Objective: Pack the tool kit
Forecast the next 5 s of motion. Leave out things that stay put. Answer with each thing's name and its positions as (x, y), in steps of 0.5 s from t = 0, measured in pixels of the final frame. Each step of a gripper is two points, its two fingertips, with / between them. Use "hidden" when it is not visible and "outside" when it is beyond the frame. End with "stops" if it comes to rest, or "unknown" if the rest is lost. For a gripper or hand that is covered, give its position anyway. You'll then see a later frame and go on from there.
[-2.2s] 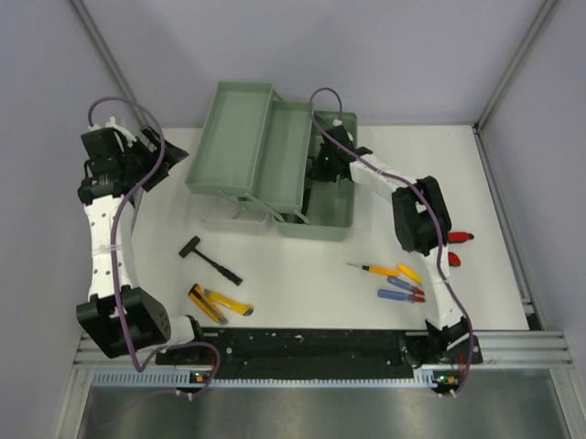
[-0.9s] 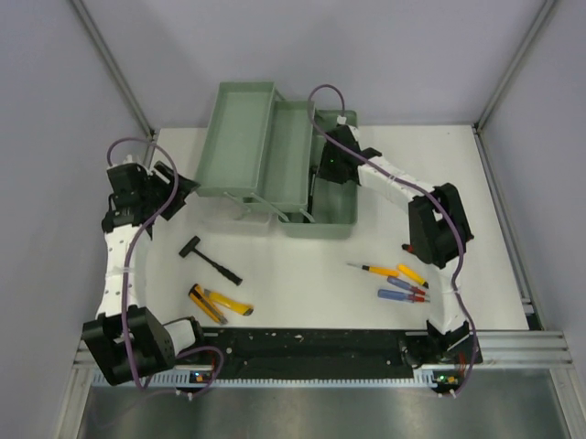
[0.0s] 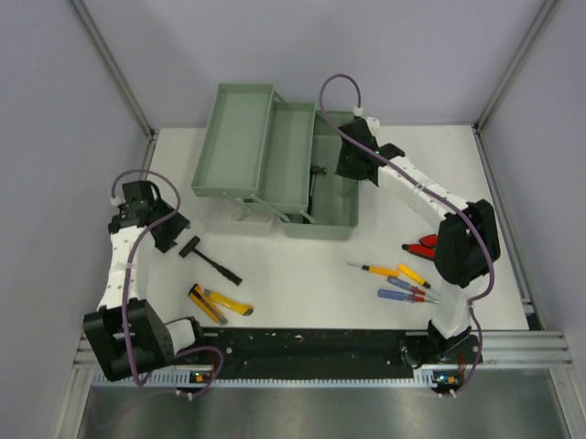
black mallet: (210, 260) (210, 260) (209, 261) (188, 237) (177, 181) (223, 149) (265, 147) (270, 149) (282, 142) (312, 139) (334, 157)
robot's left gripper: (176, 242)/(188, 227) (193, 254)/(203, 243) (197, 254)/(202, 248) (176, 234)/(176, 234) (135, 147)/(135, 147) (236, 119)/(236, 119) (268, 117)/(268, 117) (270, 118)/(270, 118) (259, 115)/(269, 121) (234, 128)/(253, 129) (231, 134)/(251, 134)
robot's right gripper: (340, 170)/(347, 172) (355, 171)/(362, 173) (360, 171)/(367, 173) (360, 164)/(368, 167) (358, 154)/(368, 157) (303, 136)/(319, 133) (276, 160)/(277, 144) (264, 159)/(263, 156) (265, 151)/(266, 150) (322, 130)/(323, 130) (333, 162)/(334, 162)

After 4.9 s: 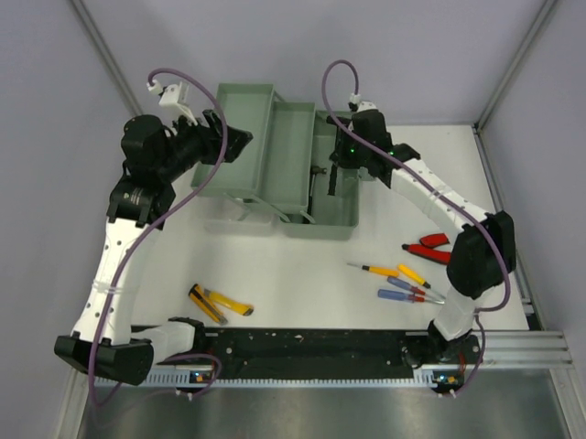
black mallet: (336, 155) (328, 167) (330, 171) (332, 174) stops
robot's left gripper: (231, 133)/(250, 133) (229, 131)/(249, 131) (228, 131)/(248, 132) (225, 132)/(246, 131) (215, 142)/(237, 139) (208, 154)/(230, 148) (225, 142)/(245, 136) (226, 135)/(247, 130) (216, 140)/(239, 134) (214, 142)/(237, 136) (212, 142)/(235, 136)
robot's right gripper: (335, 157)/(336, 157) (327, 170)/(328, 170) (334, 172)/(335, 172) (333, 174)/(339, 174) (331, 159)/(340, 160) (353, 157)/(365, 160) (410, 192)/(422, 203) (434, 234)/(437, 245) (438, 245)/(441, 255) (437, 250)/(440, 261) (436, 246)/(440, 262)

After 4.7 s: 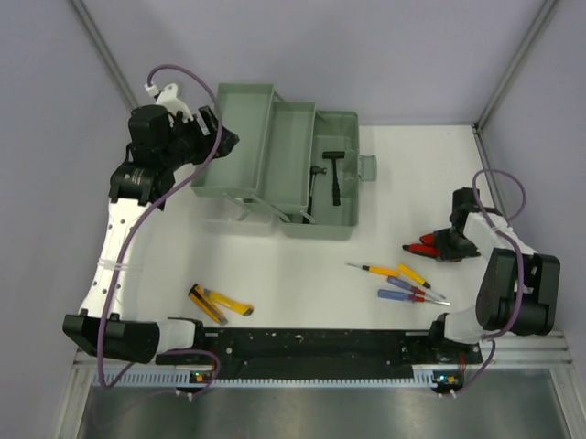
red utility knife: (432, 252) (432, 252) (435, 239) (405, 208) (348, 189) (291, 170) (274, 166) stops
robot's left gripper: (213, 143)/(236, 136) (211, 142)/(234, 136) (210, 142)/(233, 136) (209, 143)/(232, 136) (205, 143)/(229, 137) (206, 148)/(229, 142) (206, 149)/(229, 143) (205, 150)/(228, 144) (201, 151)/(231, 144) stops
robot's right gripper: (437, 249)/(440, 260) (435, 247)/(440, 262) (438, 247)/(441, 255) (404, 159)/(410, 166) (300, 136)/(307, 139) (272, 159)/(280, 161) (270, 161)/(282, 165) (287, 148)/(300, 150) (399, 157)/(412, 167) (445, 217)/(458, 245) (443, 225)/(453, 248)

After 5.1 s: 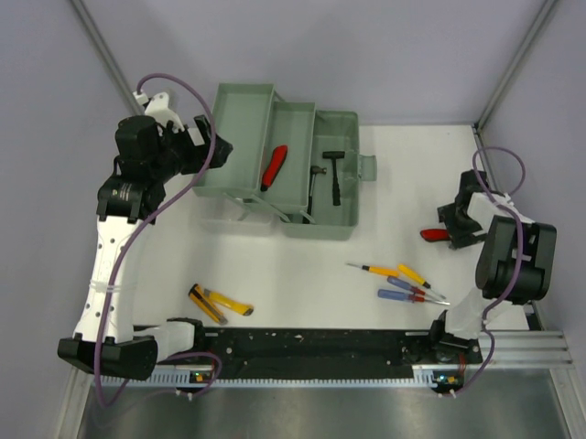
red utility knife: (448, 236) (446, 229) (427, 194) (369, 152) (332, 162) (295, 172) (290, 170) (284, 172) stops
robot's left gripper: (198, 151)/(229, 145) (193, 151)/(225, 144) (192, 151)/(224, 144) (193, 150)/(225, 143) (194, 150)/(225, 143) (193, 149)/(224, 143) (192, 150)/(224, 143) (191, 150)/(223, 143) (191, 155)/(223, 148) (173, 195)/(205, 182) (193, 265)/(219, 250)
robot's right gripper: (444, 224)/(453, 247) (446, 225)/(451, 235) (437, 186)/(443, 193) (353, 135)/(360, 138) (286, 157)/(295, 157) (289, 166)/(297, 168) (284, 166)/(292, 167) (277, 168)/(286, 168) (272, 167)/(290, 170) (310, 132)/(329, 137) (366, 140)/(384, 148)

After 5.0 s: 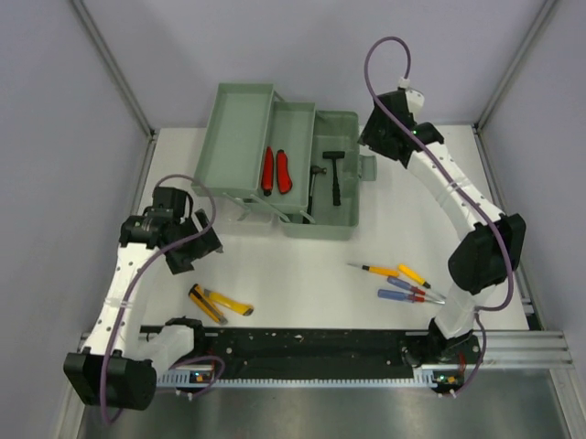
yellow box cutter: (229, 303) (229, 303) (229, 303) (239, 302) (242, 303) (242, 303) (248, 304) (264, 302) (264, 302) (263, 302) hidden
orange and black box cutter: (208, 305) (208, 305) (209, 305) (226, 301) (230, 302) (230, 302) (236, 304) (245, 301) (235, 298) stops
robot's left gripper: (193, 266)/(220, 250) (197, 295)/(225, 277) (200, 300)/(227, 283) (221, 299)/(244, 282) (225, 291)/(246, 275) (221, 299)/(242, 284) (229, 302)/(242, 293) (242, 300)/(250, 292) (220, 296)/(233, 287) stops
robot's right gripper: (366, 140)/(384, 148) (380, 156)/(397, 165) (386, 149)/(402, 159) (384, 149)/(400, 159) (359, 168)/(377, 172) (307, 228)/(321, 221) (299, 253)/(313, 245) (293, 269)/(306, 259) (277, 300)/(291, 285) (258, 312)/(271, 296) (264, 306)/(268, 303)

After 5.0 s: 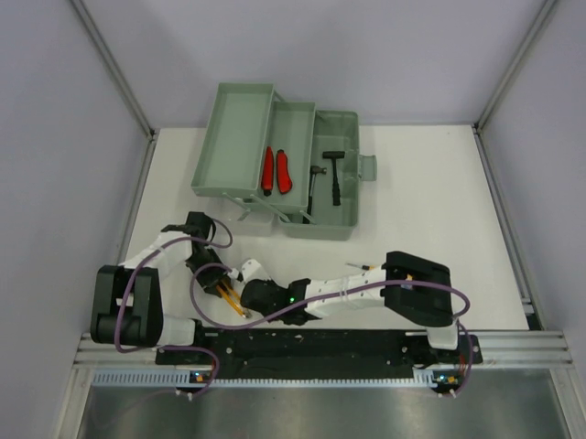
yellow box cutter: hidden (259, 301) (257, 300) (256, 299) (257, 297) (265, 261) (276, 206) (291, 154) (291, 138) stops
robot's left gripper: (222, 294)/(230, 289) (219, 293)/(233, 284) (212, 288)/(226, 277) (208, 284)/(223, 271) (208, 283)/(223, 270) (203, 267)/(218, 253) (191, 241)/(207, 228) (195, 250)/(211, 238) (199, 257)/(215, 245) (201, 260)/(218, 247) (208, 280)/(225, 268)
robot's right gripper: (265, 305)/(267, 303) (272, 302)/(275, 299) (263, 304)/(276, 290) (254, 301)/(264, 291) (257, 293)/(260, 290) (260, 275)/(263, 272) (273, 215)/(278, 213) (296, 135)/(301, 134) (287, 138)/(292, 137) (285, 141)/(295, 139) (287, 124)/(303, 122)

